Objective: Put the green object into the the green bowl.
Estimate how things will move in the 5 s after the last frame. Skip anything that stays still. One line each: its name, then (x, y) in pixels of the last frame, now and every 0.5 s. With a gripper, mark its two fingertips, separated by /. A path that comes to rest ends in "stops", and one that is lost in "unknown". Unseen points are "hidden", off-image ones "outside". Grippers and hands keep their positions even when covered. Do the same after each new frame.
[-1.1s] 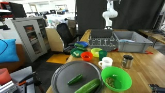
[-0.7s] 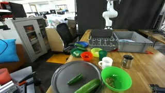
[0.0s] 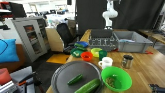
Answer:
black robot gripper: outside (70, 20)/(77, 21) (70, 21)/(77, 22) (67, 34)/(78, 36) (65, 41)/(78, 43) (66, 45)/(78, 49) (67, 54)/(78, 61) (69, 63)/(78, 73) (69, 69)/(79, 78) (69, 72)/(81, 79) (72, 74)/(81, 78)

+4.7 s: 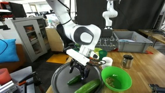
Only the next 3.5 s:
small dark green cucumber: (75, 79) (74, 79) (75, 78) (87, 67) (100, 58) (112, 62) (113, 68) (113, 74)
black robot gripper: (70, 73)/(82, 80) (73, 76)/(80, 77) (76, 74)/(79, 76) (87, 64)/(91, 64) (98, 55)/(103, 55) (109, 60)/(115, 60) (110, 64)/(117, 65) (108, 68)/(117, 70)

